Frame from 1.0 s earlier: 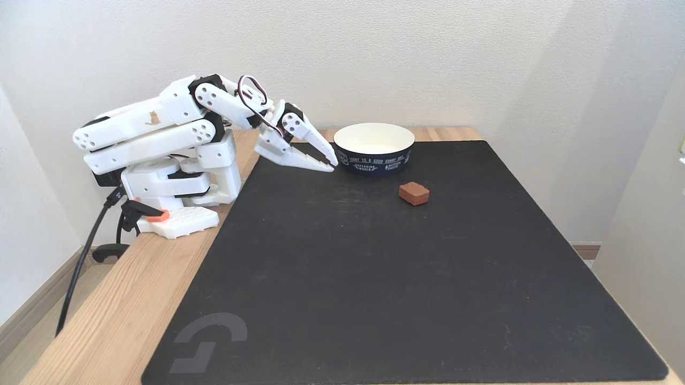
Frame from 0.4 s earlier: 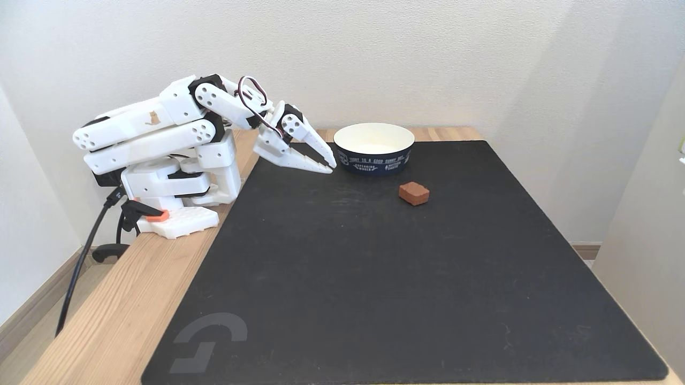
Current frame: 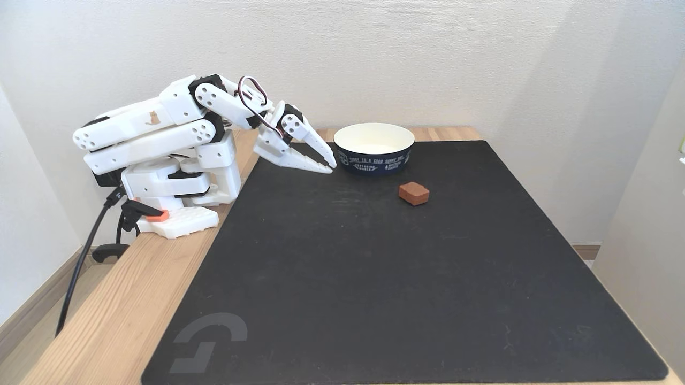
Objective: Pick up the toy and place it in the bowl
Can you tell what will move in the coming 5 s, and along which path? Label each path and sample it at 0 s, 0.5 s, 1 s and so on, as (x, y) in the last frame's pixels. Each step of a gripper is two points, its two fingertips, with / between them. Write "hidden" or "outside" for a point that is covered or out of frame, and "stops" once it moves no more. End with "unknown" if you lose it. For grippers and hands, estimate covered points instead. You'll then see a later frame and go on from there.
small brown block: (414, 194) (414, 194) (414, 194) (414, 194) (414, 194) (414, 194) (413, 194) (411, 195) (413, 196) (399, 109) (363, 145)
white robot gripper: (332, 171)/(335, 167) (332, 171)/(345, 157) (326, 185)/(356, 148) (372, 193)/(413, 166) (389, 199)/(425, 179) (394, 200)/(428, 180) (397, 201)/(427, 184) (399, 203)/(422, 190) (401, 204)/(424, 190) (390, 119)/(410, 101) (361, 144)/(380, 132)

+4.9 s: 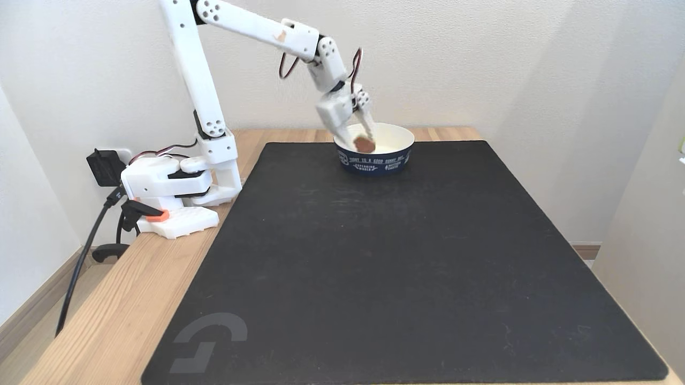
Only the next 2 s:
white robot gripper: (355, 151)/(374, 141) (381, 118)/(406, 96) (335, 178)/(341, 173) (327, 183)/(331, 177) (329, 178)/(333, 172)

